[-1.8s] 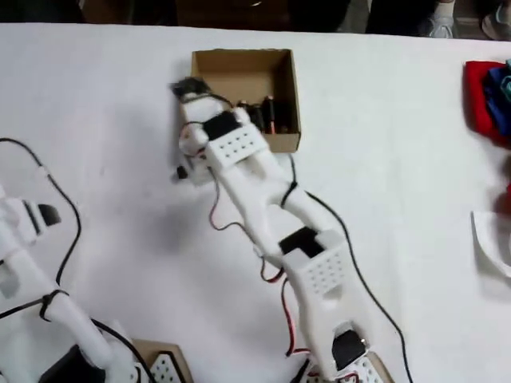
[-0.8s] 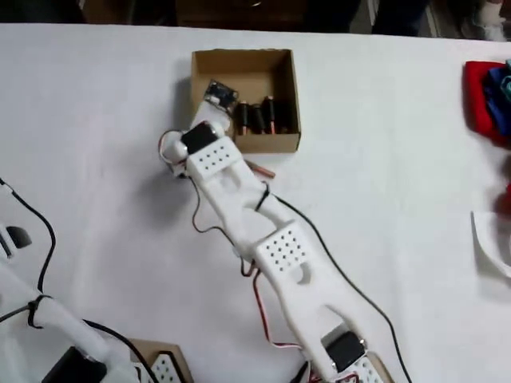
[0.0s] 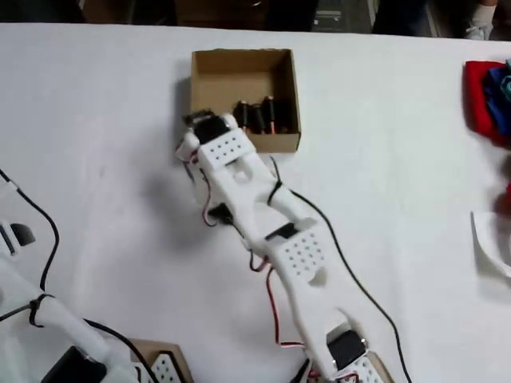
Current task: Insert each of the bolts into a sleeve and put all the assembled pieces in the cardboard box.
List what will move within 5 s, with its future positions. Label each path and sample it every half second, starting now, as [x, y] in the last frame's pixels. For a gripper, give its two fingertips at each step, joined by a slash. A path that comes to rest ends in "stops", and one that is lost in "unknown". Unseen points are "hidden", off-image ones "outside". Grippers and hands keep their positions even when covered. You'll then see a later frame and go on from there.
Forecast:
copper bolt: hidden hidden hidden hidden [250, 166] [250, 166] [250, 166] [250, 166] [242, 180] [235, 193] [228, 207]
left gripper: [34, 240]/[32, 234] [49, 232]/[47, 225] [65, 227]/[62, 218] [116, 215]/[114, 206] [204, 182]/[205, 174] [254, 153]/[262, 148] [243, 169]/[259, 154] [239, 172]/[257, 158] [235, 180]/[248, 175] [229, 192]/[241, 189] [223, 204]/[234, 204]
right gripper: [217, 217]/[230, 212] [247, 215]/[260, 209] [267, 213]/[280, 207] [290, 204]/[302, 198] [338, 195]/[351, 191] [380, 203]/[394, 201] [387, 207]/[401, 206] [389, 208]/[402, 207] [396, 210]/[410, 210] stops

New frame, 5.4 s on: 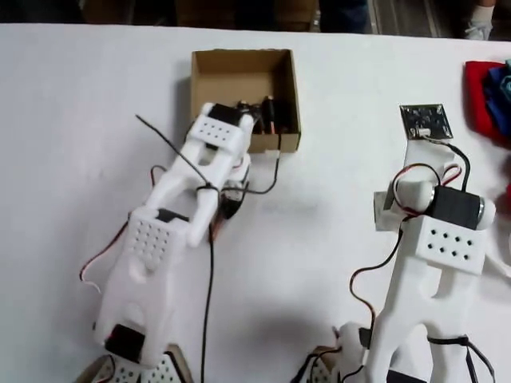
copper bolt: [223, 217] [217, 197] [212, 177] [215, 156] [232, 132] [261, 119] [265, 114] [267, 115] [272, 120] [278, 123] [279, 123]
black sleeve: hidden hidden hidden [324, 192] [281, 171] [280, 171] hidden hidden hidden hidden hidden
left gripper: [219, 213]/[229, 215] [213, 193]/[225, 195] [207, 173]/[221, 176] [209, 151]/[225, 155] [223, 128]/[241, 134] [251, 118]/[269, 124] [256, 113]/[274, 119] [257, 115]/[275, 120] [263, 120]/[281, 125] [268, 123]/[286, 129] [269, 122]/[288, 128]
right gripper: [398, 209]/[412, 209] [374, 207]/[388, 205] [351, 204]/[364, 202] [318, 194]/[332, 191] [274, 172]/[289, 170] [272, 169]/[287, 165] [263, 168]/[279, 163] [257, 172]/[272, 167] [263, 172]/[279, 167] [268, 171]/[284, 167] [269, 171]/[285, 166]

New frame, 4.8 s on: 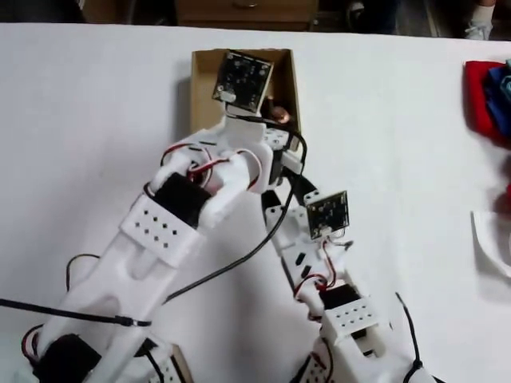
copper bolt: [279, 121] [277, 125] [280, 130] [280, 137] [288, 142] [289, 154] [293, 149] [317, 89] hidden hidden hidden
black sleeve: hidden hidden hidden hidden hidden hidden [293, 157] [315, 97] hidden hidden hidden
left gripper: [270, 121]/[288, 127] [269, 124]/[287, 130] [271, 130]/[290, 136] [271, 135]/[290, 142] [279, 141]/[298, 147] [239, 124]/[262, 131] [185, 120]/[209, 127] [131, 177]/[144, 179] [132, 188]/[145, 190] [132, 199]/[145, 200] [133, 201]/[145, 203]
right gripper: [269, 171]/[285, 166] [268, 172]/[284, 167] [276, 170]/[292, 166] [277, 171]/[293, 166] [279, 170]/[295, 166] [279, 170]/[296, 166] [285, 156]/[301, 152] [300, 98]/[316, 95] [273, 97]/[287, 95] [245, 95]/[259, 95] [233, 103]/[247, 103]

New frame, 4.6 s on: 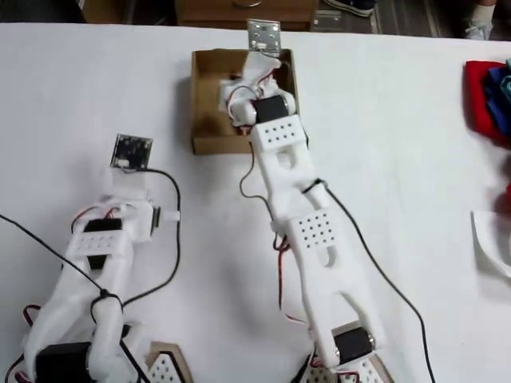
left gripper: [133, 201]/[145, 203] [133, 201]/[145, 203] [133, 201]/[145, 203] [133, 201]/[145, 203] [132, 200]/[145, 202] [131, 199]/[144, 201] [128, 231]/[138, 233] [131, 247]/[140, 249] [128, 251]/[137, 252] [126, 254]/[135, 255] [124, 257]/[133, 257]
right gripper: [240, 95]/[253, 95] [232, 105]/[246, 105] [227, 110]/[243, 110] [239, 96]/[259, 95] [300, 95]/[319, 98] [373, 97]/[390, 105] [439, 120]/[457, 129] [370, 223]/[382, 229] [358, 238]/[368, 242] [345, 252]/[354, 255] [335, 264]/[343, 265]

